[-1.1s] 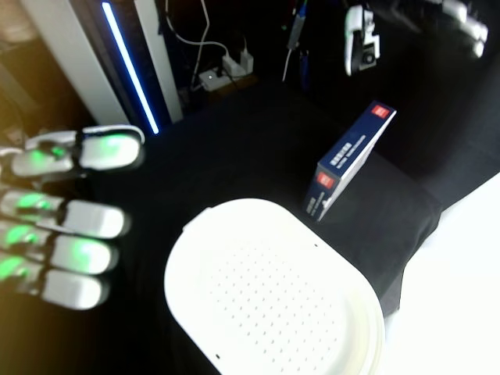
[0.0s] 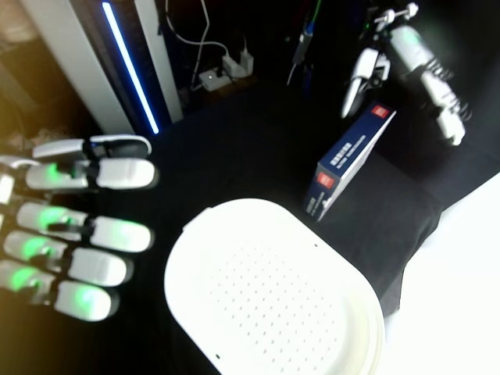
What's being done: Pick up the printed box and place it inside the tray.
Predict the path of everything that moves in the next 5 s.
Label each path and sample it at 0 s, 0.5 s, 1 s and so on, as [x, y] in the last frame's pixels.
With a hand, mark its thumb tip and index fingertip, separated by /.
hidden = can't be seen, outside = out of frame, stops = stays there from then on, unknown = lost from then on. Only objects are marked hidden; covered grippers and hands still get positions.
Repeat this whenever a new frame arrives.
blue and white calculator box: [349, 160] [349, 160] [345, 160] [348, 133] [335, 101] [294, 113] [277, 129] [276, 142] [274, 150] [261, 169] [247, 192]
left robot hand: [148, 148]/[155, 173] [154, 148]/[167, 179] [155, 150]/[168, 178] [162, 154]/[183, 185] [187, 154]/[228, 188] [222, 137]/[294, 163] [240, 131]/[312, 152] [254, 138]/[297, 160] [245, 146]/[282, 166] [224, 158]/[259, 176] [210, 171]/[245, 183]
right robot hand: [345, 116]/[457, 142] [321, 138]/[406, 181] [332, 142]/[354, 166] [337, 107]/[364, 136] [332, 64]/[361, 99] [302, 79]/[318, 118] [288, 97]/[301, 138] [272, 95]/[330, 158] [262, 71]/[390, 158] [276, 52]/[416, 129] [287, 36]/[433, 108]

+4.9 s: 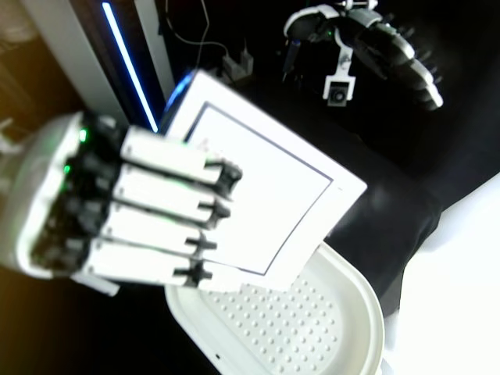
blue and white calculator box: [250, 184] [245, 220] [252, 242] [252, 247] stops
left robot hand: [207, 168]/[241, 184] [234, 173]/[291, 171] [262, 163]/[347, 151] [256, 155]/[339, 141] [242, 152]/[317, 136] [219, 142]/[282, 118] [160, 102]/[195, 52] [141, 77]/[137, 19] [109, 35]/[90, 4] [87, 98]/[94, 67] [102, 86]/[106, 68]
right robot hand: [287, 36]/[437, 106] [288, 37]/[423, 112] [290, 38]/[419, 115] [289, 41]/[418, 113] [286, 46]/[417, 102] [283, 48]/[418, 85] [282, 37]/[423, 41] [296, 2]/[425, 4] [309, 13]/[408, 15] [320, 16]/[337, 3] [320, 14]/[336, 5]

